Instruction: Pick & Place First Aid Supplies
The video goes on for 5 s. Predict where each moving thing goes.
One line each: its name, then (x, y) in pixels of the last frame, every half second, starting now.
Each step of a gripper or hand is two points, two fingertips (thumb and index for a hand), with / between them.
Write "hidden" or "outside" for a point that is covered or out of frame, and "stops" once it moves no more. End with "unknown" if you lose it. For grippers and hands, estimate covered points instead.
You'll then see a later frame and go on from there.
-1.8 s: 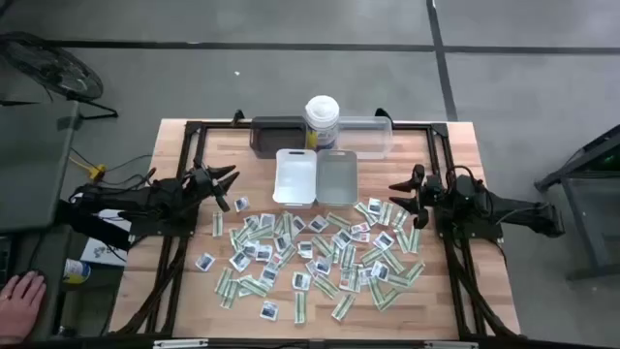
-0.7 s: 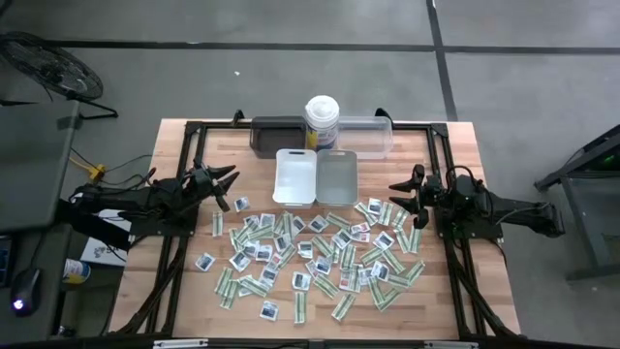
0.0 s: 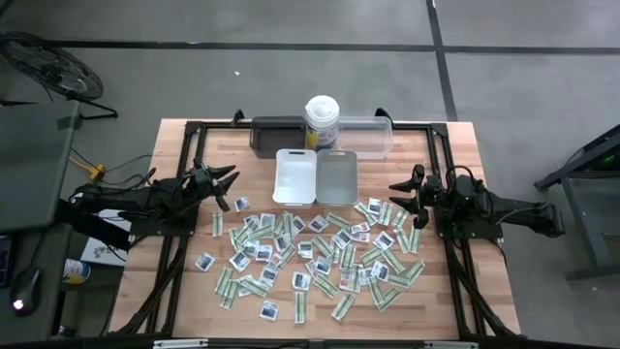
robot's right gripper: (389, 198)/(389, 188) (389, 198)/(389, 188) (389, 198)/(389, 188) (395, 189)/(395, 179) (395, 183)/(396, 175) (400, 202)/(405, 196) (402, 216)/(408, 209) (403, 215)/(409, 208) (405, 215)/(410, 207) (407, 216)/(410, 213) (408, 214)/(409, 214)

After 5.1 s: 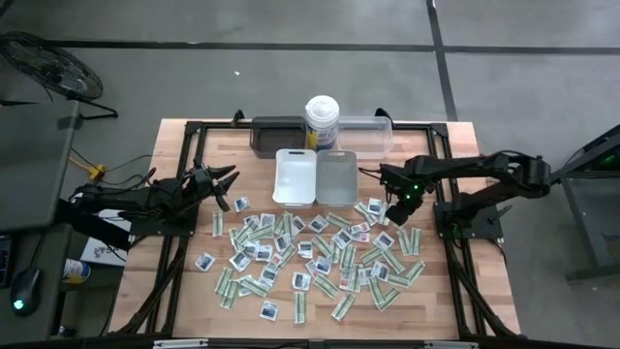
hand on the left: outside outside outside (441, 347)/(459, 338) (421, 331)/(438, 317) (401, 314)/(418, 297) (408, 329)/(425, 314) (417, 347)/(435, 342) outside outside outside
robot's right gripper: (408, 214)/(408, 213) (400, 203)/(400, 203) (383, 167)/(383, 167) (377, 132)/(377, 132) (368, 129)/(368, 129) (369, 137)/(372, 138) (379, 141)/(385, 141) (395, 170)/(399, 167) (393, 212)/(395, 208) (389, 221)/(390, 215) (386, 226)/(387, 220)

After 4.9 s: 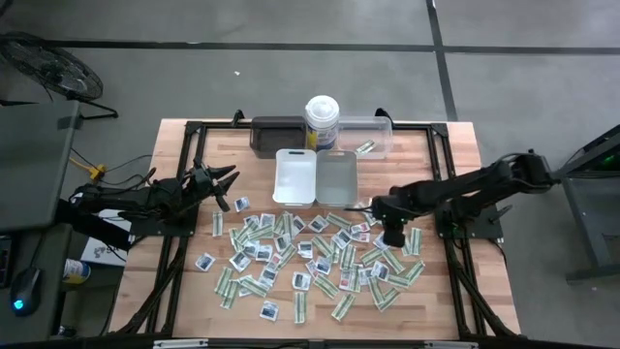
hand on the left: outside outside outside outside outside outside (391, 347)/(407, 341) (386, 342)/(399, 325) (388, 330)/(401, 315) (390, 325)/(403, 309) (395, 329)/(408, 313)
robot's right gripper: (386, 227)/(387, 220) (383, 226)/(384, 220) (384, 224)/(384, 222) (385, 223)/(385, 222) (380, 209)/(380, 209) (376, 176)/(376, 176) (371, 142)/(371, 142) (367, 144)/(367, 144) (374, 139)/(374, 139) (374, 141)/(374, 139) (372, 143)/(374, 133)

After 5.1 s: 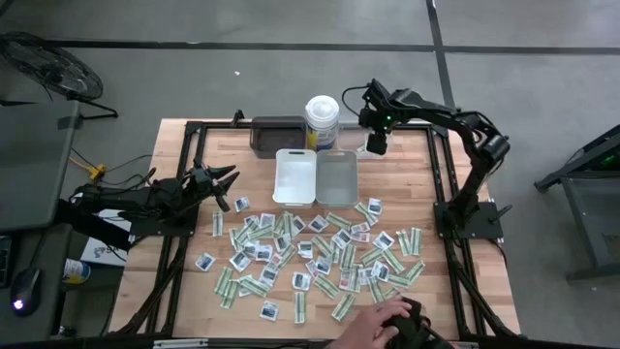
robot's right gripper: (373, 141)/(376, 131) (383, 158)/(387, 148) (383, 187)/(387, 177) (378, 213)/(386, 205) (369, 223)/(379, 221) (371, 223)/(379, 224) (372, 219)/(379, 221) (372, 220)/(379, 222) (376, 220)/(380, 221) stops

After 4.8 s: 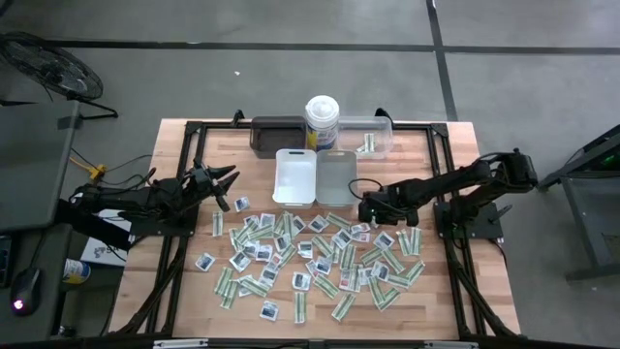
green-and-white wrapped bandage: (367, 216) (365, 215) (363, 213) (371, 192) (371, 161) (367, 140) (359, 138) (358, 146) stops
robot's right gripper: (379, 219)/(379, 219) (377, 221)/(377, 221) (375, 214)/(375, 214) (385, 196)/(385, 196) (388, 159)/(388, 159) (374, 143)/(374, 143) (367, 142)/(367, 142) (367, 142)/(370, 144) (362, 140)/(367, 143) (359, 149)/(364, 150) (373, 185)/(378, 183)

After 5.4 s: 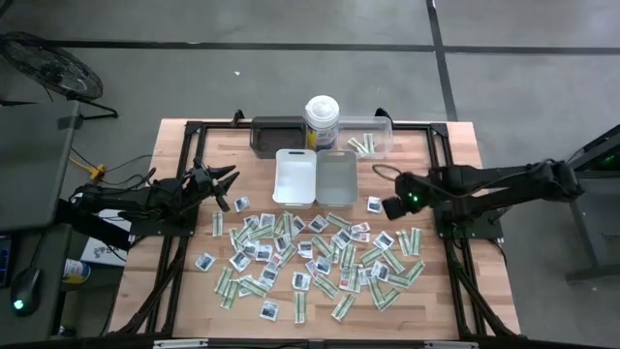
green-and-white wrapped bandage: (404, 242) (404, 242) (404, 242) (404, 242) hidden hidden hidden hidden hidden (376, 144) (375, 144)
robot's right gripper: (391, 214)/(397, 212) (405, 247)/(406, 240) (405, 236)/(404, 228) (404, 238)/(403, 230) (405, 236)/(404, 228) (398, 233)/(398, 233) (390, 216)/(390, 216) (383, 165)/(383, 165) (369, 139)/(369, 139) (363, 136)/(363, 136) (360, 136)/(365, 138)

